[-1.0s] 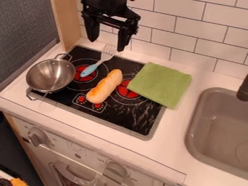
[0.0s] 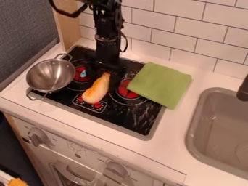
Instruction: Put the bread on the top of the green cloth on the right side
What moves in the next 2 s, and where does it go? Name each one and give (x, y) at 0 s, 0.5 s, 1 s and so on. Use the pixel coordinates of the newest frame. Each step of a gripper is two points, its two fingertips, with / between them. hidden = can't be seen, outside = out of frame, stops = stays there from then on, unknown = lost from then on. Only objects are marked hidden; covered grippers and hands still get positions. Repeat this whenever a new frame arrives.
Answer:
bread loaf: (99, 87) (98, 86) (116, 74) (146, 71) (157, 81)
black gripper: (92, 82)/(112, 91) (94, 82)/(111, 89) (110, 71)/(130, 77) (139, 70)/(158, 75) (147, 74)/(169, 82)

